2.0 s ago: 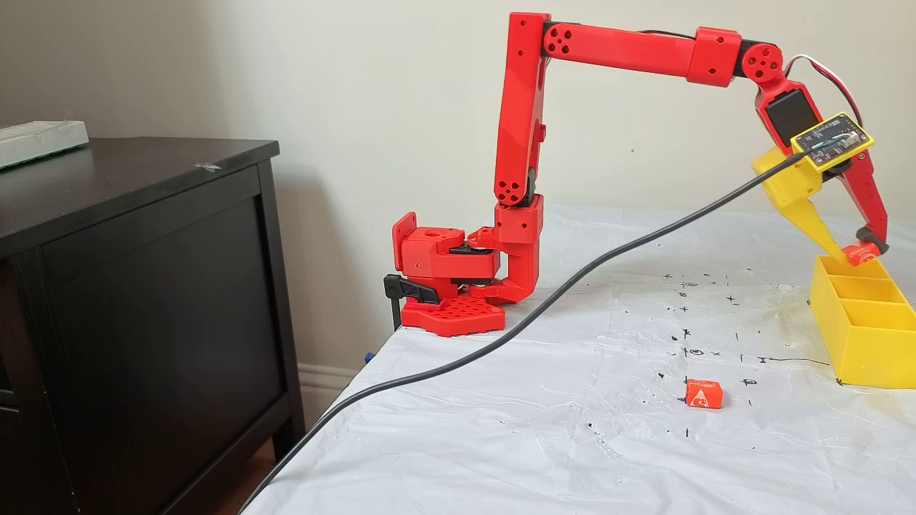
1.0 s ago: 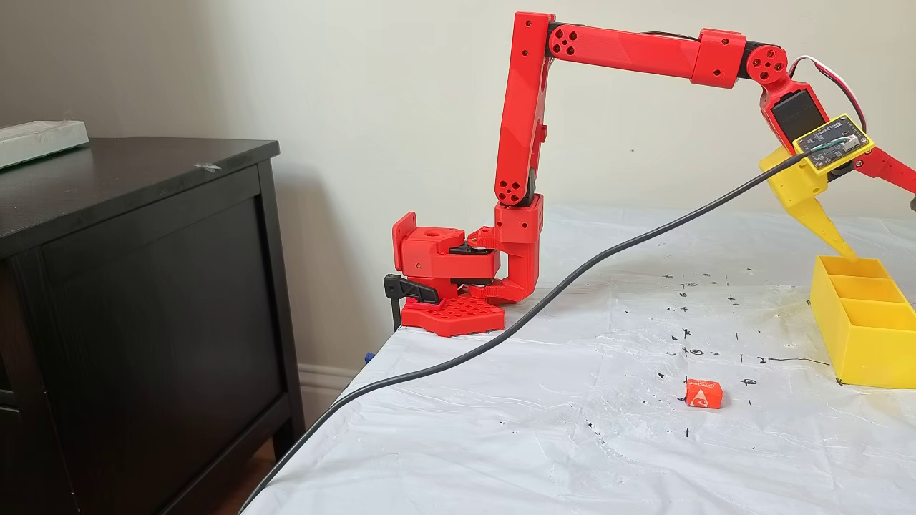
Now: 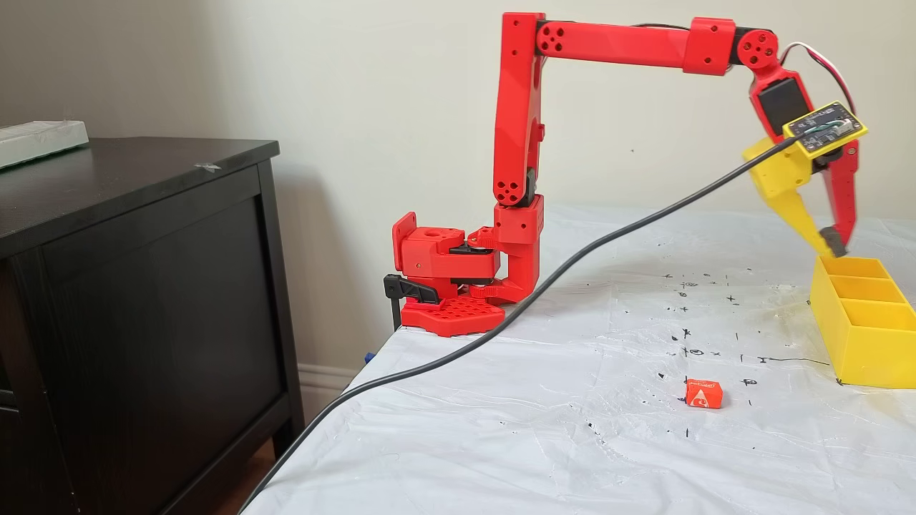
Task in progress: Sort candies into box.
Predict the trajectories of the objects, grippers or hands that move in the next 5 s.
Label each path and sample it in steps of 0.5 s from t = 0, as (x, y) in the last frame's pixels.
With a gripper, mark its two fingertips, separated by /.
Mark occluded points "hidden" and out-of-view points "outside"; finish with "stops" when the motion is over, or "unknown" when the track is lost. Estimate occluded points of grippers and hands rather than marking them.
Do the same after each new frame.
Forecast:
orange wrapped candy: (704, 393) (704, 393) (704, 393) (704, 393) (704, 393) (704, 393) (710, 393) (706, 385) (730, 334) (818, 261) (880, 256)
yellow and red gripper: (833, 257)/(842, 255) (738, 283)/(754, 280) (704, 320)/(758, 317) (677, 353)/(757, 351) (666, 379)/(763, 378) (658, 393)/(751, 395) (679, 401)/(742, 402) (684, 396)/(727, 397) (710, 342)/(751, 342) (800, 271)/(843, 265) (864, 269)/(905, 258)

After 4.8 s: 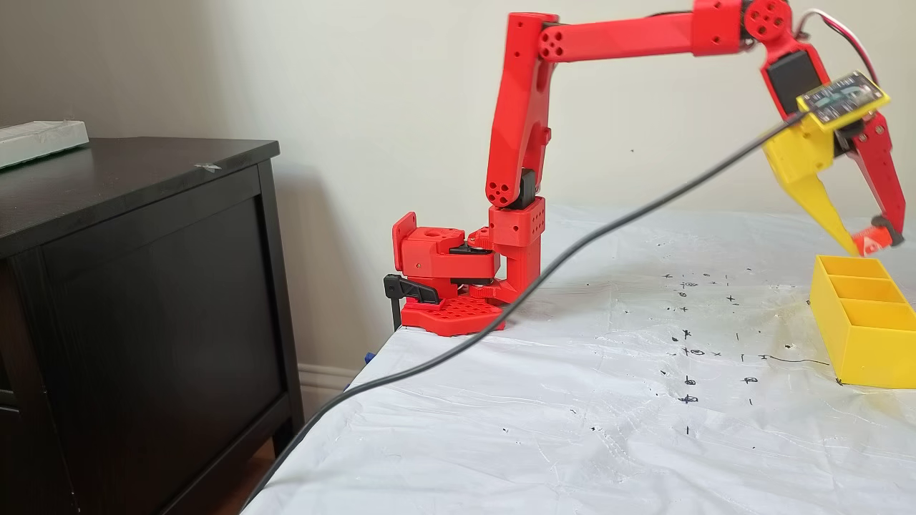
orange wrapped candy: (872, 240) (892, 280) hidden hidden hidden hidden hidden hidden hidden hidden hidden
yellow and red gripper: (856, 253)/(899, 242) (876, 293)/(913, 282) (868, 293)/(915, 260) (860, 293)/(915, 239) (856, 265)/(887, 242) (790, 255)/(800, 250) (703, 275)/(711, 270) (628, 309)/(637, 303) (633, 302)/(641, 296) (611, 298)/(618, 289) (606, 291)/(610, 284)

